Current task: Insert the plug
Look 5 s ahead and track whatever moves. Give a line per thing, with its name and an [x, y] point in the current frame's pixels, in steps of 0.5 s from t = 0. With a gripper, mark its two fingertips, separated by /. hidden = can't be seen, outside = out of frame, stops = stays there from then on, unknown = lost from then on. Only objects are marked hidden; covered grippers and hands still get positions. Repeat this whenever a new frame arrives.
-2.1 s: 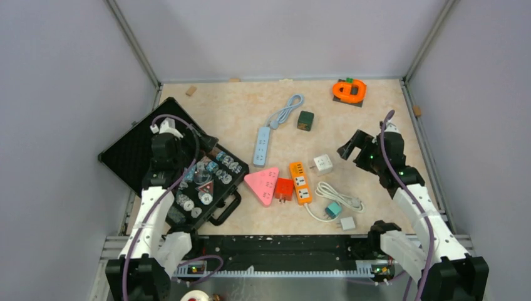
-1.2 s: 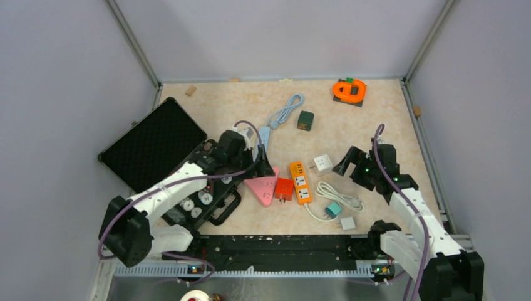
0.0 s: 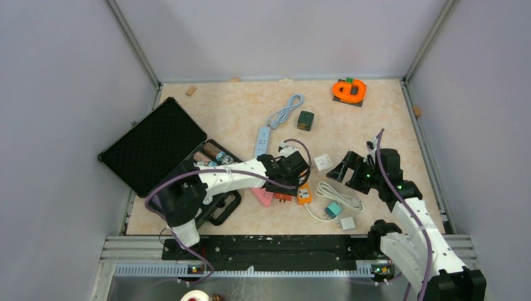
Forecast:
red cube plug adapter: [284, 190] [291, 190] [284, 187] [278, 187] [282, 194] [277, 193] [273, 194] [275, 195] [275, 195] [281, 194] [291, 192]
robot's left gripper: [277, 190]/[292, 192] [283, 192]/[297, 195] [271, 184]/[282, 185] [267, 186]/[277, 189] [274, 193]/[282, 198] [267, 189]/[278, 198] [260, 189]/[271, 202] [263, 190]/[273, 203] [263, 190]/[273, 202] [263, 185]/[277, 203] [255, 174]/[276, 184]
robot's right gripper: [328, 174]/[345, 183] [325, 176]/[341, 183] [321, 175]/[335, 179] [312, 178]/[324, 178] [295, 191]/[305, 188] [287, 185]/[301, 187] [274, 189]/[286, 191] [266, 195]/[276, 197] [267, 195]/[274, 196] [270, 193]/[278, 193] [286, 196]/[298, 195]

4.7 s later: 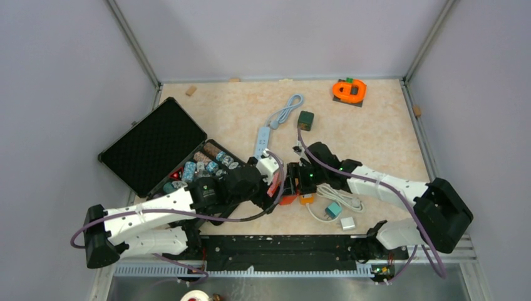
red cube plug adapter: [288, 194] [294, 190] [301, 186] [301, 186] [301, 186] [302, 186] [308, 185] [319, 182] [329, 182] stops
pink triangular power strip: [265, 185] [265, 185] [265, 185] [265, 184] [266, 181] [269, 176] [273, 175] [276, 174] [276, 173] stops
orange power strip: [304, 183] [309, 182] [314, 180] [314, 180] [314, 180] [315, 180] [321, 179] [333, 178] [343, 178] stops
teal plug adapter: [333, 210] [333, 210] [333, 210] [333, 210] [333, 210] [333, 209] [336, 209] [345, 208] [355, 208] stops
robot's left gripper: [263, 181]/[281, 199] [243, 184]/[263, 183] [251, 190]/[266, 185] [249, 189]/[263, 182] [256, 181]/[268, 174] [257, 179]/[271, 172] [259, 175]/[275, 169] [263, 173]/[280, 167] [267, 168]/[284, 163] [268, 174]/[278, 172] [270, 177]/[279, 174]
robot's right gripper: [281, 194]/[292, 193] [288, 191]/[300, 189] [295, 186]/[313, 183] [287, 178]/[299, 176] [276, 185]/[278, 185] [278, 182]/[279, 182] [283, 180]/[284, 180] [284, 177]/[296, 179] stops

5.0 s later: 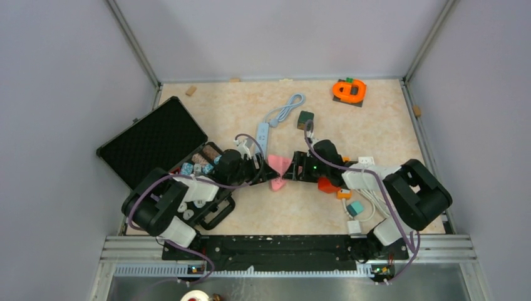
pink triangular power strip: [278, 170] [280, 170] [282, 169] [281, 157] [274, 149] [268, 145] [284, 138] [311, 143] [309, 152] stops
light blue power strip: [261, 141] [261, 141] [261, 141] [261, 141] [261, 141] [261, 141] [261, 141] [261, 141] [261, 142] [269, 165] [276, 184]
robot's left gripper: [269, 176]/[279, 174] [272, 168]/[282, 165] [278, 168]/[281, 167] [273, 156]/[276, 155] [260, 146]/[261, 145] [259, 148]/[259, 146] [257, 157]/[267, 150] [254, 151]/[274, 149] [257, 155]/[267, 155] [265, 176]/[275, 176] [268, 196]/[290, 197]
robot's right gripper: [283, 176]/[296, 177] [287, 170]/[299, 173] [286, 169]/[297, 172] [290, 154]/[304, 155] [284, 152]/[288, 153] [273, 147]/[274, 148] [283, 143]/[285, 144] [315, 144]/[319, 145] [313, 153]/[316, 154] stops

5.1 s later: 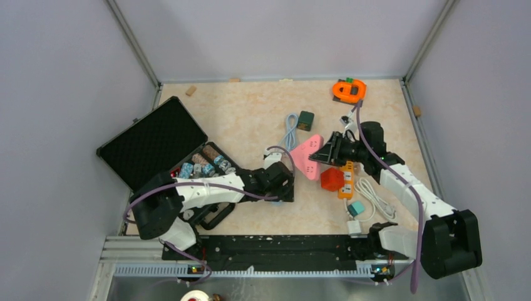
pink triangular power strip: [308, 156] [303, 158] [291, 164] [287, 166] [286, 171] stops
robot's left gripper: [269, 195]/[292, 196] [264, 177]/[283, 176] [240, 172]/[260, 172] [227, 181]/[248, 183] [228, 179]/[250, 182] [229, 179]/[250, 182] [229, 179]/[250, 182] [229, 179]/[250, 182] [229, 179]/[250, 182] [229, 179]/[250, 182] [243, 175]/[263, 178]
robot's right gripper: [311, 157]/[314, 158] [308, 159]/[311, 161] [295, 165]/[298, 168] [290, 165]/[293, 167] [291, 171]/[294, 174] stops

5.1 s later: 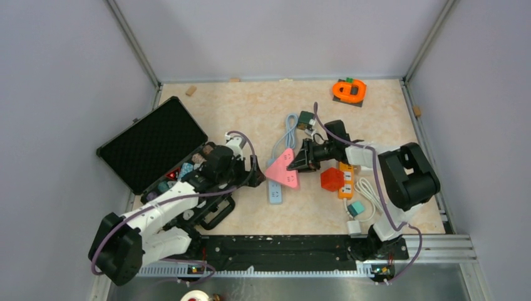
red cube plug adapter: [332, 180] [332, 180] [332, 180] [332, 180] [332, 180] [332, 180] [332, 180] [332, 180] [332, 180] [327, 179] [320, 178]
robot's left gripper: [246, 175]/[265, 177] [252, 175]/[270, 176] [259, 172]/[275, 172] [265, 169]/[274, 169] [267, 170]/[272, 170] [265, 171]/[270, 171] [257, 172]/[270, 172] [250, 166]/[269, 170] [247, 173]/[264, 177] stops
robot's right gripper: [288, 170]/[291, 172] [288, 170]/[290, 172] [288, 169]/[290, 171] [288, 169]/[291, 171] [289, 170]/[295, 172] [289, 171]/[295, 172] [289, 164]/[305, 164] [309, 158]/[329, 158] [324, 171]/[345, 175] [325, 176]/[338, 178] [319, 175]/[331, 177]

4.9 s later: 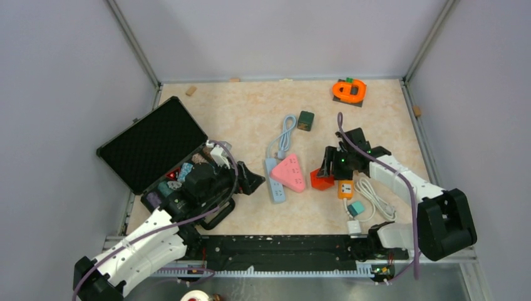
red cube plug adapter: [322, 179] [309, 176] [300, 175] [300, 176] [299, 177] [296, 179] [294, 179] [290, 179] [285, 179] [274, 180] [273, 180]
robot's left gripper: [247, 174]/[264, 178] [251, 179]/[268, 182] [257, 178]/[272, 181] [259, 178]/[273, 182] [273, 179]/[281, 186] [290, 185]/[296, 195] [287, 178]/[296, 187] [293, 180]/[297, 186] [280, 177]/[287, 187] [264, 177]/[271, 191] [267, 172]/[273, 189]
robot's right gripper: [320, 175]/[332, 177] [310, 172]/[320, 173] [302, 173]/[309, 173] [302, 173]/[306, 170] [301, 174]/[305, 169] [298, 178]/[301, 171] [297, 178]/[301, 171] [298, 178]/[301, 171] [296, 174]/[305, 165] [291, 169]/[301, 169] [281, 174]/[289, 179]

